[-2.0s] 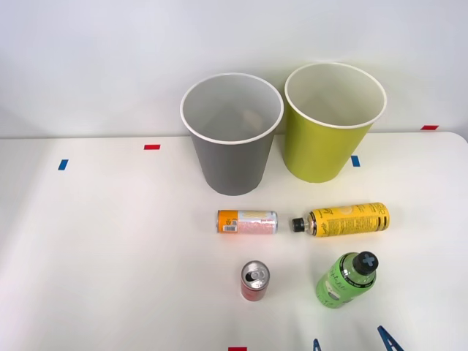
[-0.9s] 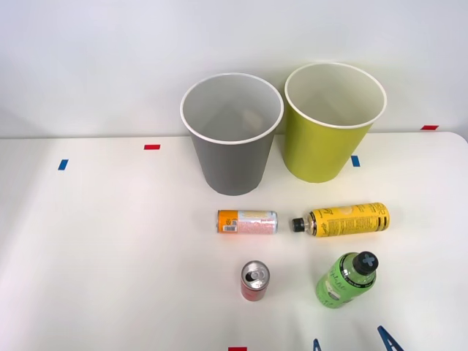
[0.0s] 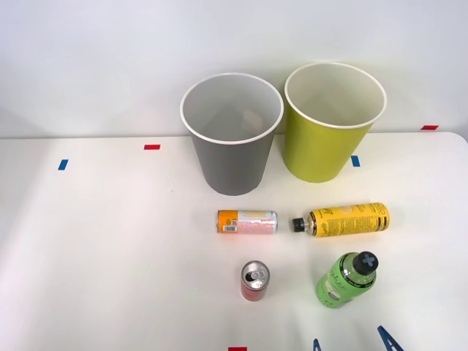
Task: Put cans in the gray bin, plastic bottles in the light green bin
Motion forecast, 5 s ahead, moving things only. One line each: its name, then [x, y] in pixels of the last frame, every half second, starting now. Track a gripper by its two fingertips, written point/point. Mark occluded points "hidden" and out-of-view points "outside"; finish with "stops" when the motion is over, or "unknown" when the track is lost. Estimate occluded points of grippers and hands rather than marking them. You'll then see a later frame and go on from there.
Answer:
green plastic bottle with black cap: [347, 280] [347, 280] [347, 280] [347, 280] [347, 280] [347, 280] [347, 280] [347, 280] [349, 279] [350, 281] [357, 259]
robot's right gripper: [319, 343]/[379, 331] [319, 343]/[379, 331] [319, 343]/[379, 331] [319, 343]/[379, 331] [318, 333]/[379, 322] [335, 308]/[397, 303] [326, 285]/[386, 282] [318, 262]/[374, 259] [327, 259]/[370, 257] [343, 257]/[355, 257] [349, 240]/[361, 240]

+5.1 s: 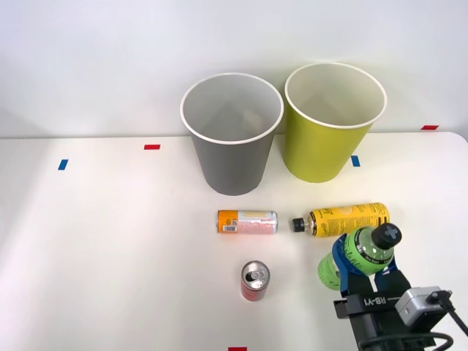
green plastic bottle with black cap: [358, 256] [371, 188] [387, 113] [387, 63] [369, 42] [346, 52] [315, 107] [325, 130] [320, 134] [318, 137] [318, 141]
robot's right gripper: [350, 234]/[361, 233] [370, 161]/[382, 161] [379, 84]/[392, 84] [383, 32]/[395, 33] [363, 14]/[374, 15] [343, 16]/[367, 17] [320, 19]/[372, 20] [339, 71]/[397, 65] [367, 149]/[427, 145] [356, 202]/[409, 201] [369, 240]/[422, 247]

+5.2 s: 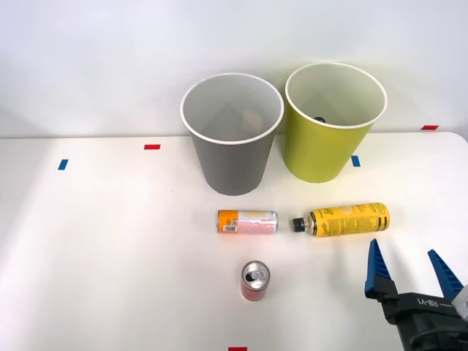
robot's right gripper: [377, 243]/[430, 253] [375, 264]/[429, 272] [366, 317]/[429, 319] [353, 339]/[417, 341] [352, 346]/[416, 348] stops

